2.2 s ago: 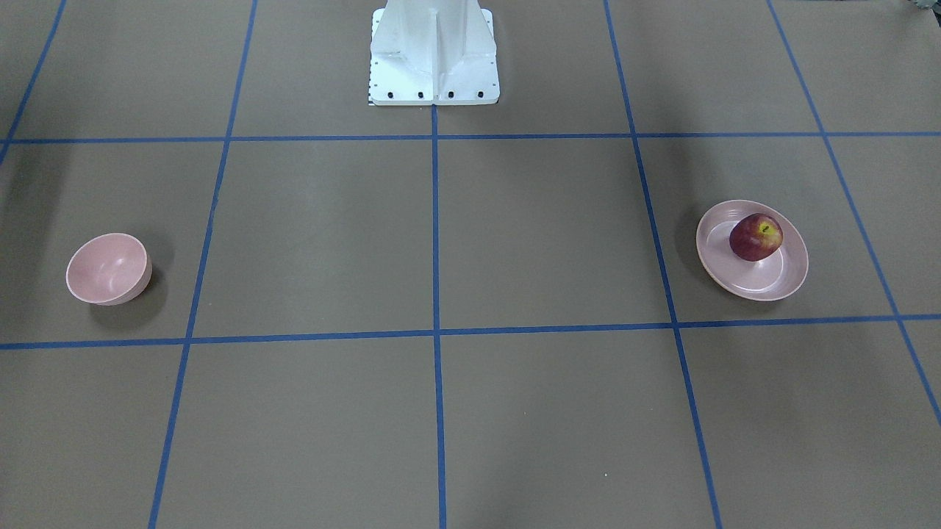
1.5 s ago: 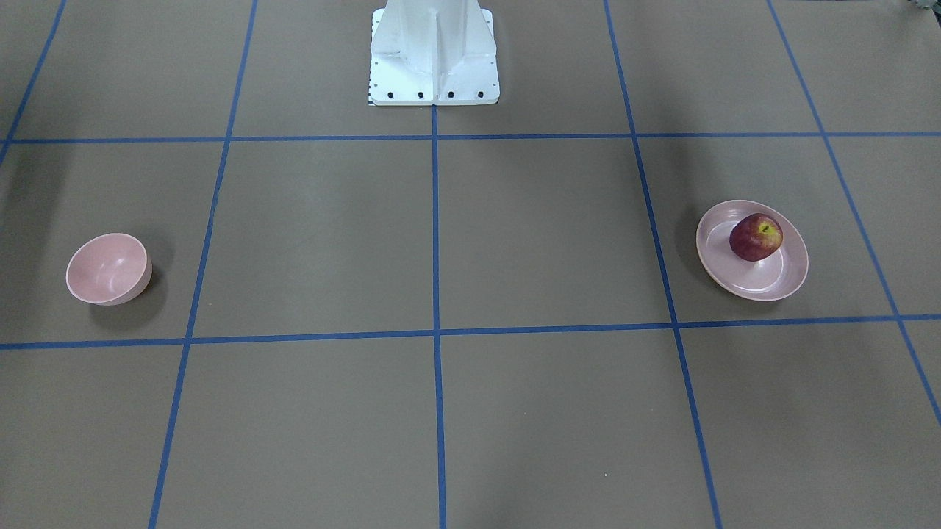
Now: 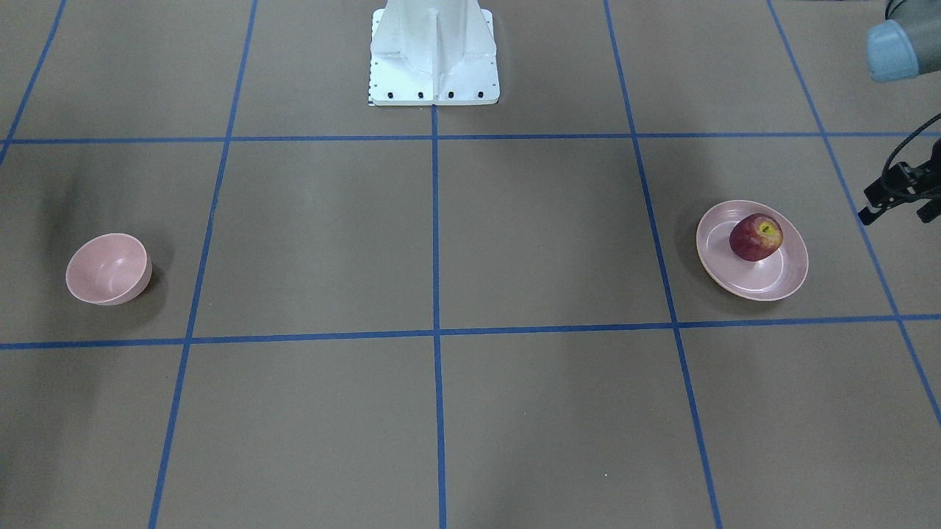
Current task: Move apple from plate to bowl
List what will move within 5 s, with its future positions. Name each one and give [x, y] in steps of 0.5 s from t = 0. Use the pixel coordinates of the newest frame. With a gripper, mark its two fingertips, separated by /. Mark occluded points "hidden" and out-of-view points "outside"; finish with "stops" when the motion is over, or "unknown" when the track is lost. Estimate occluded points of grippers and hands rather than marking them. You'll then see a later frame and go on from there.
pink bowl: [109, 269] [111, 268] [113, 268] [115, 267] [151, 271] [188, 275] [225, 279] [237, 278] [248, 276] [258, 275] [286, 278]
robot's left gripper: [921, 218]/[866, 219] [893, 225]/[839, 227] [891, 226]/[838, 228] [888, 227]/[835, 229] [845, 228]/[794, 231] [816, 229]/[765, 233] [812, 238]/[762, 241] [806, 247]/[758, 249] [792, 244]/[744, 246] [779, 242]/[733, 243] [770, 237]/[730, 239]
robot's right gripper: outside [63, 277]/[5, 298] [103, 270]/[52, 291] [103, 277]/[87, 285] [131, 287]/[129, 288] [167, 291]/[165, 292] [196, 292]/[193, 293] [208, 291]/[206, 292] [214, 290]/[212, 291] [220, 288]/[218, 289] [240, 286]/[237, 287]

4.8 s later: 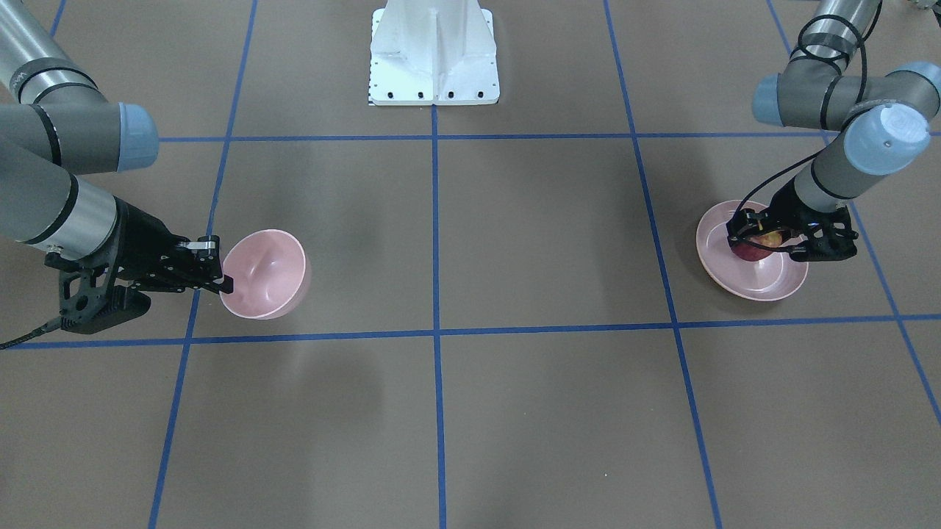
pink bowl: [265, 275] [318, 282] [371, 289] [410, 296] [429, 298] [437, 293] stops
red apple: [756, 237] [737, 230] [718, 223] [698, 223] [685, 225] [681, 226] [609, 229] [517, 233] [488, 249] [467, 266] [446, 283]
robot's left gripper: [775, 240]/[730, 241] [768, 226]/[727, 227] [742, 216]/[698, 219] [714, 224]/[668, 229] [704, 224]/[657, 229] [703, 223]/[656, 230] [646, 223]/[599, 231] [545, 226]/[497, 236] [475, 257]/[428, 269] [469, 275]/[423, 287] [465, 279]/[420, 290]
robot's right gripper: [233, 287]/[230, 288] [264, 285]/[261, 286] [328, 291]/[326, 291] [382, 309]/[380, 310] [399, 301]/[396, 302] [410, 298]/[400, 300] [414, 302]/[362, 311] [335, 312]/[275, 315] [273, 302]/[211, 305] [258, 294]/[196, 298] [255, 290]/[193, 295]

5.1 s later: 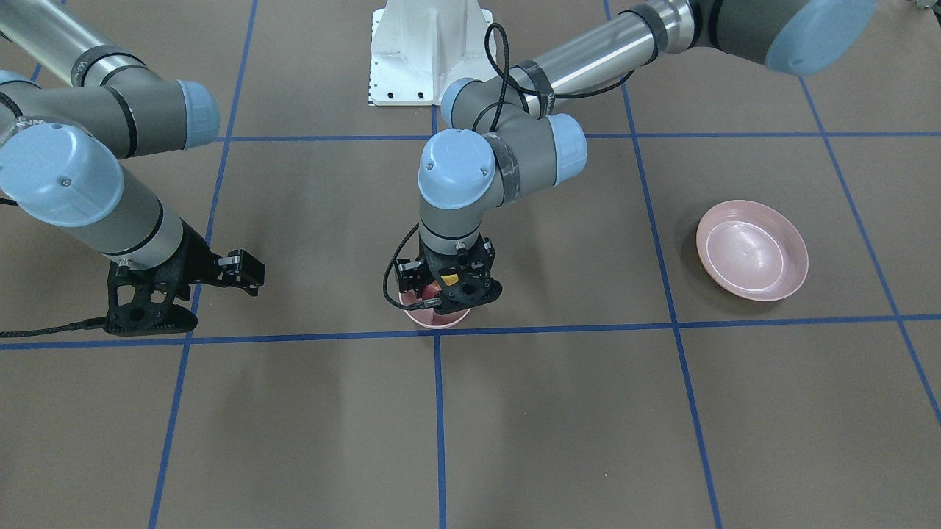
robot's left gripper: [465, 279]/[421, 290] [467, 279]/[416, 293] [489, 277]/[435, 291] [645, 275]/[587, 282] [876, 278]/[812, 284] outside outside outside outside outside outside
robot's right gripper: [255, 289]/[194, 294] [257, 289]/[196, 295] [229, 297]/[166, 302] [120, 308]/[51, 318] [1, 306]/outside outside outside outside outside outside outside

